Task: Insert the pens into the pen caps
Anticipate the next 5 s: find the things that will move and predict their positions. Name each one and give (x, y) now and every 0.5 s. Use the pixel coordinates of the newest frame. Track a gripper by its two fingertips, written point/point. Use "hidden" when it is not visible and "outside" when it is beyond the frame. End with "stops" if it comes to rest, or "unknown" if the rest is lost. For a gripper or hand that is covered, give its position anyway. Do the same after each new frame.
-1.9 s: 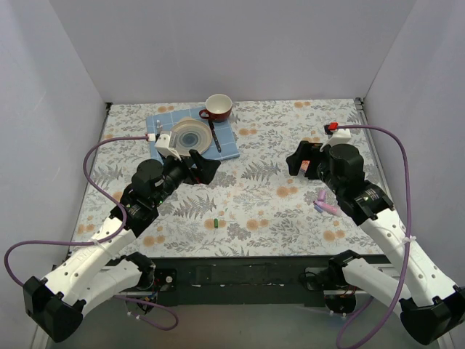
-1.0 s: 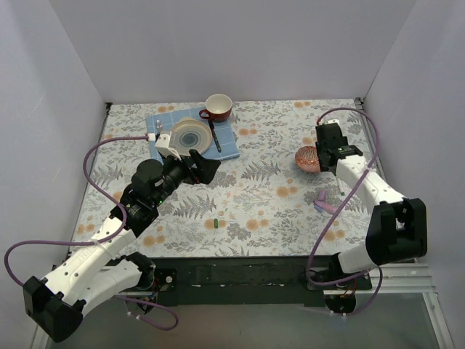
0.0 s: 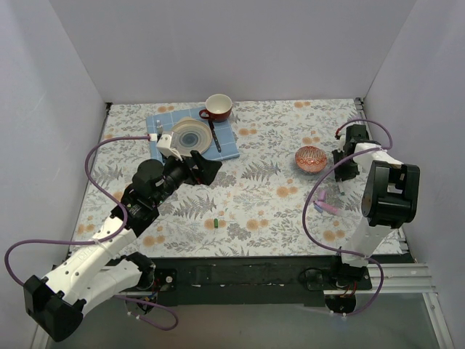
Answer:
white pen: (339, 182) (339, 182) hidden (267, 176) hidden (254, 173) (255, 175) (254, 178) (255, 192) (248, 195) (243, 197)
robot's left gripper: (198, 158)/(221, 161) (199, 157)/(221, 160) (199, 157)/(221, 161) (202, 163)/(224, 164) (214, 174)/(234, 167) (197, 167)/(218, 160) (196, 176)/(217, 169) (205, 184)/(223, 175) (222, 186)/(236, 177) (226, 191)/(241, 182) (224, 190)/(239, 181)
robot's right gripper: (337, 180)/(342, 180) (340, 179)/(340, 179) (340, 177)/(340, 177) (307, 165)/(307, 165) (256, 179)/(256, 179) (255, 176)/(263, 172) (258, 179)/(262, 177) (260, 182)/(260, 182) (260, 199)/(260, 199) (251, 200)/(255, 199) (251, 203)/(256, 201)

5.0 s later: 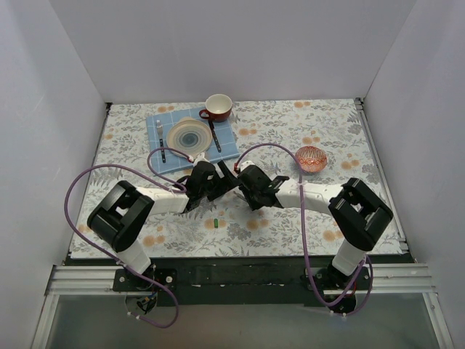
robot's left gripper: (223, 190)/(239, 181) (224, 192)/(238, 182) (228, 194)/(241, 184) (213, 188)/(227, 176) (190, 176)/(203, 161) (187, 179)/(201, 164) (187, 183)/(201, 167) (199, 193)/(212, 180) (219, 198)/(232, 186) (230, 195)/(241, 185) (236, 191)/(238, 190)
robot's right gripper: (252, 204)/(257, 201) (253, 203)/(253, 203) (252, 207)/(252, 207) (250, 208)/(256, 203) (249, 204)/(254, 199) (250, 205)/(253, 201) (251, 204)/(253, 202) (253, 205)/(255, 203) (251, 202)/(253, 201) (245, 202)/(246, 201) (237, 202)/(239, 201)

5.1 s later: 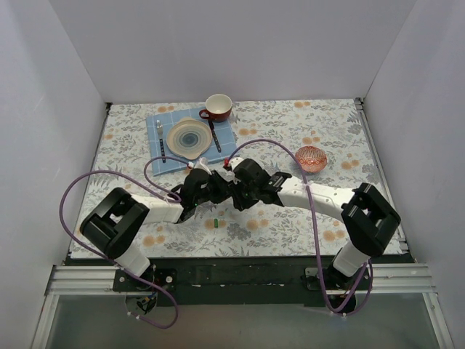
white pen: hidden hidden hidden (239, 197) (246, 198) (255, 194) (253, 196) (252, 196) (249, 197) stops
robot's left gripper: (237, 190)/(239, 189) (240, 188)/(242, 187) (241, 191)/(243, 190) (231, 186)/(243, 179) (221, 196)/(232, 194) (205, 213)/(219, 211) (216, 207)/(229, 203) (237, 195)/(248, 190) (247, 189)/(250, 188) (245, 194)/(252, 192) (223, 190)/(240, 184)
robot's right gripper: (234, 206)/(241, 202) (234, 209)/(238, 206) (236, 209)/(238, 208) (239, 204)/(241, 203) (251, 208)/(253, 207) (256, 200)/(258, 199) (256, 205)/(257, 204) (251, 202)/(252, 201) (246, 208)/(249, 205) (246, 211)/(246, 211) (245, 208)/(246, 208)

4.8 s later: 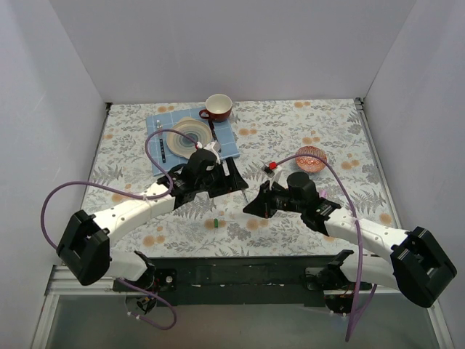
white pen: (245, 196) (253, 196) (255, 195) (257, 195) (257, 195) (257, 195) (257, 195) (256, 196) (250, 204) (240, 210) (235, 208)
green pen cap: (216, 223) (216, 223) (216, 223) (216, 223) (216, 223) (216, 223) hidden hidden hidden hidden (228, 182)
robot's left gripper: (230, 190)/(246, 185) (211, 201)/(227, 196) (213, 219)/(224, 216) (209, 222)/(219, 220) (210, 221)/(218, 220) (210, 224)/(218, 223) (209, 223)/(216, 224) (211, 224)/(215, 224) (218, 205)/(222, 204) (226, 183)/(228, 182) (230, 183)/(232, 182)
robot's right gripper: (244, 208)/(245, 207) (252, 205)/(252, 205) (253, 205)/(254, 205) (256, 206)/(257, 206) (256, 206)/(257, 205) (256, 206)/(257, 205) (256, 206)/(257, 205) (256, 207)/(257, 206) (250, 218)/(250, 217) (237, 223)/(237, 222) (233, 221)/(234, 221)

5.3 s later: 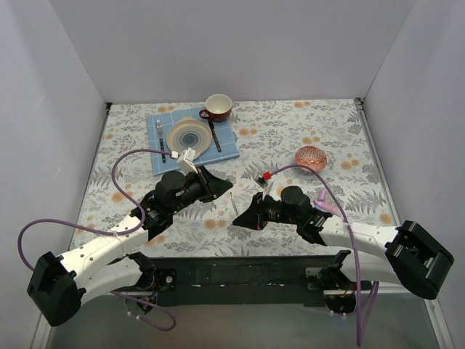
white pen: (235, 207) (235, 207) (234, 205) (234, 200) (233, 194) (234, 198) (235, 201) (234, 201) (233, 200) (231, 196) (228, 188)
robot's left gripper: (229, 184)/(231, 183) (228, 187)/(231, 186) (230, 188)/(232, 188) (230, 189)/(232, 189) (231, 184)/(241, 184) (230, 179)/(238, 180) (230, 175)/(237, 176) (232, 176)/(234, 177) (233, 180)/(235, 181) (227, 176)/(229, 176) (223, 167)/(224, 167)
robot's right gripper: (233, 221)/(234, 220) (233, 221)/(234, 220) (232, 219)/(233, 219) (232, 214)/(232, 213) (230, 206)/(230, 205) (231, 210)/(232, 209) (232, 213)/(232, 212) (232, 214)/(232, 213) (232, 216)/(233, 215) (230, 209)/(230, 209) (228, 199)/(228, 198)

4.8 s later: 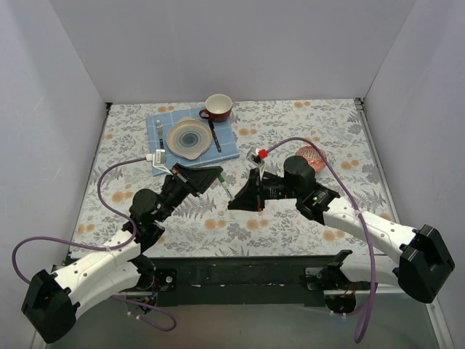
white pen: (227, 190) (232, 184) (235, 183) (236, 179) (238, 178) (241, 196) (234, 202) (217, 213) (200, 213) (191, 213) (185, 212)
green pen cap: (221, 178) (224, 172) (228, 171) (229, 166) (233, 164) (238, 183) (233, 189) (217, 199) (202, 198) (194, 198) (188, 198)
robot's left gripper: (223, 170)/(224, 170) (227, 164)/(228, 164) (232, 165)/(233, 165) (231, 163)/(232, 163) (235, 163)/(246, 162) (193, 162)/(219, 159) (171, 172)/(198, 167) (170, 179)/(198, 177) (144, 189)/(167, 186) (148, 198)/(165, 199) (147, 205)/(161, 207)
robot's right gripper: (228, 202)/(228, 201) (232, 194)/(232, 193) (237, 192)/(238, 191) (233, 192)/(233, 191) (240, 187)/(241, 186) (240, 210)/(241, 210) (238, 216)/(242, 216) (240, 221)/(246, 220) (238, 208)/(244, 206) stops

